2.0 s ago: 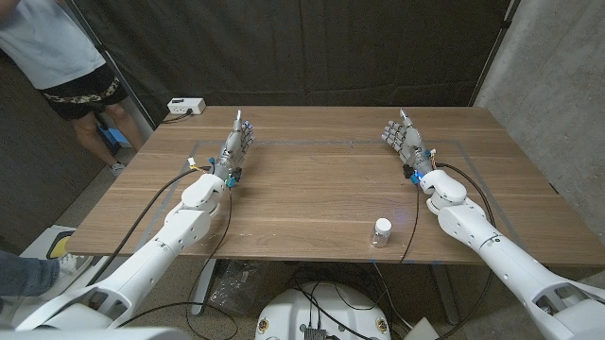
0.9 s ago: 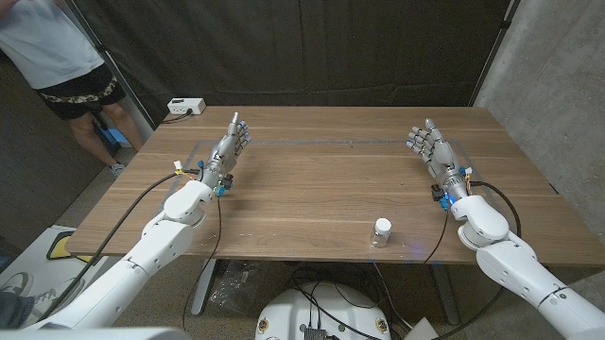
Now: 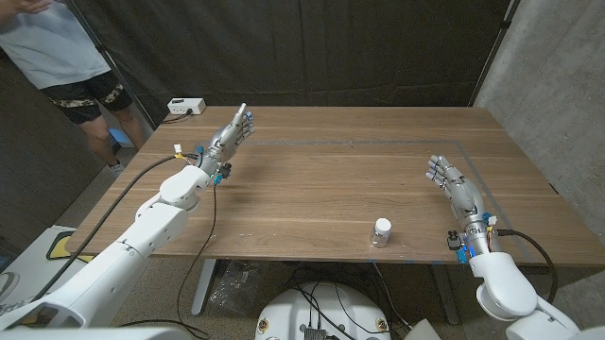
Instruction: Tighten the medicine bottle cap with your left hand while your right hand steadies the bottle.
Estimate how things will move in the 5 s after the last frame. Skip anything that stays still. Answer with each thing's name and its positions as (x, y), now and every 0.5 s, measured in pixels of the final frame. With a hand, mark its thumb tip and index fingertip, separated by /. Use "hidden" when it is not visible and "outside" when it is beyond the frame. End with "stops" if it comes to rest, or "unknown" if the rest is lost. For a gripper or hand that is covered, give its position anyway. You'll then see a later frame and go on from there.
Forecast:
left robot hand: (244, 104)/(250, 113) (247, 100)/(251, 110) (249, 97)/(254, 106) (252, 94)/(256, 102) (252, 92)/(256, 99) (248, 91)/(252, 98) (244, 89)/(249, 97) stops
right robot hand: (441, 157)/(432, 158) (436, 178)/(437, 174) (435, 202)/(441, 189) (435, 226)/(444, 205) (421, 244)/(433, 218) (403, 248)/(420, 221) (394, 249)/(411, 221) (388, 247)/(404, 220) (381, 245)/(396, 219) (374, 243)/(388, 217) (372, 244)/(385, 219)

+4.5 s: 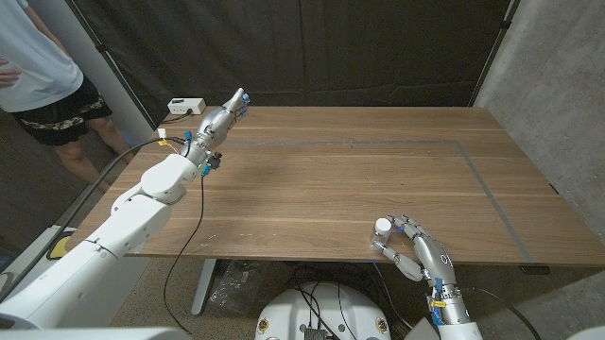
clear medicine bottle with white cap: (381, 233) (381, 233) (381, 233) (379, 235) (378, 236) (377, 234) (389, 220) (397, 201) (386, 183) (375, 164) (365, 146)
left robot hand: (241, 89)/(246, 97) (242, 90)/(247, 98) (244, 92)/(248, 99) (242, 92)/(246, 100) (240, 93)/(245, 101) (239, 94)/(245, 101) (240, 91)/(247, 99) (248, 89)/(255, 96) (268, 102)/(273, 100) (288, 115)/(290, 104) (305, 130)/(306, 109)
right robot hand: (374, 243)/(388, 217) (372, 244)/(385, 219) (371, 246)/(383, 220) (369, 246)/(382, 222) (367, 246)/(381, 223) (366, 243)/(382, 223) (376, 228)/(395, 213) (382, 208)/(402, 194) (372, 190)/(390, 176) (363, 173)/(379, 158) (354, 156)/(368, 141)

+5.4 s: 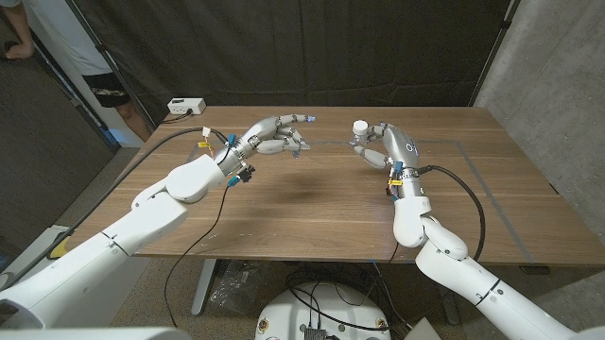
clear medicine bottle with white cap: (359, 135) (355, 129) (351, 130) (348, 130) (345, 130) (343, 131) (342, 133) (343, 134) (347, 135) (352, 136) (354, 136)
left robot hand: (309, 147)/(314, 118) (316, 153)/(323, 122) (320, 153)/(329, 121) (323, 153)/(334, 120) (325, 153)/(336, 121) (326, 152)/(339, 119) (329, 152)/(342, 119) (329, 153)/(341, 121) (324, 153)/(332, 121) stops
right robot hand: (350, 144)/(364, 129) (344, 138)/(358, 125) (341, 138)/(355, 125) (337, 139)/(352, 125) (333, 138)/(348, 125) (330, 140)/(346, 125) (328, 142)/(344, 127) (330, 143)/(346, 128) (334, 143)/(350, 129) (340, 144)/(355, 129) (342, 144)/(356, 129)

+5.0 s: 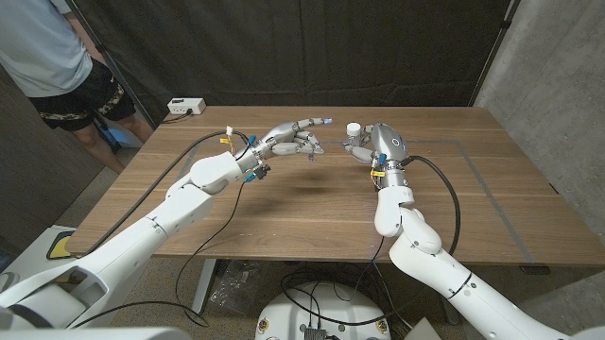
left robot hand: (323, 152)/(331, 121) (326, 153)/(335, 123) (328, 155)/(339, 125) (328, 154)/(340, 124) (329, 153)/(342, 124) (331, 154)/(344, 124) (334, 154)/(346, 123) (336, 153)/(350, 122) (338, 154)/(354, 123) (335, 151)/(348, 121) (331, 154)/(342, 123)

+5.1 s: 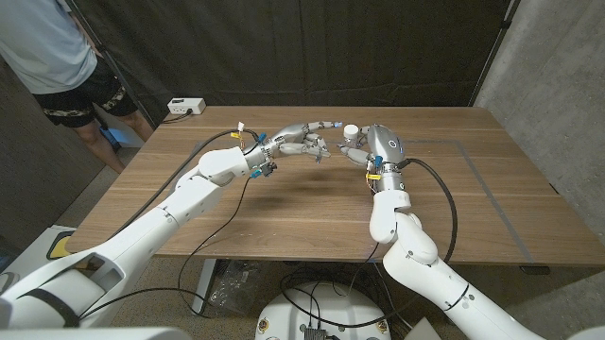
clear medicine bottle with white cap: (351, 138) (352, 137) (353, 138) (353, 138) (352, 139) (351, 140) (351, 141) (355, 143) (358, 144) stops
left robot hand: (330, 155)/(341, 124) (331, 158)/(343, 128) (334, 160)/(346, 129) (336, 160)/(348, 129) (338, 160)/(351, 129) (340, 160)/(354, 130) (341, 160)/(356, 130) (338, 159)/(352, 128) (335, 158)/(347, 127) (334, 160)/(347, 127) (337, 164)/(351, 132)
right robot hand: (337, 146)/(354, 130) (340, 145)/(356, 130) (340, 145)/(356, 130) (340, 146)/(356, 131) (339, 147)/(355, 131) (338, 149)/(354, 132) (337, 150)/(354, 133) (341, 151)/(358, 135) (345, 152)/(361, 136) (348, 153)/(364, 137) (350, 152)/(365, 137)

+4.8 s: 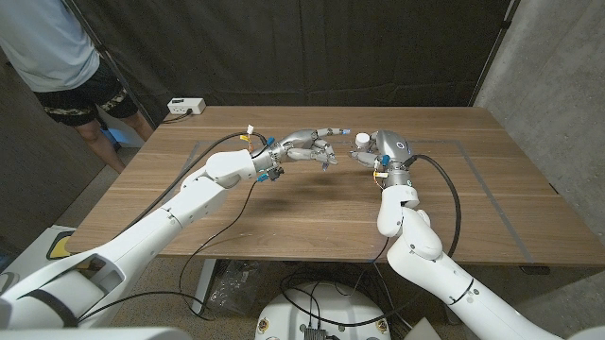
left robot hand: (337, 162)/(350, 130) (338, 165)/(352, 135) (339, 166)/(354, 137) (340, 166)/(354, 137) (340, 167)/(354, 138) (339, 168)/(353, 138) stops

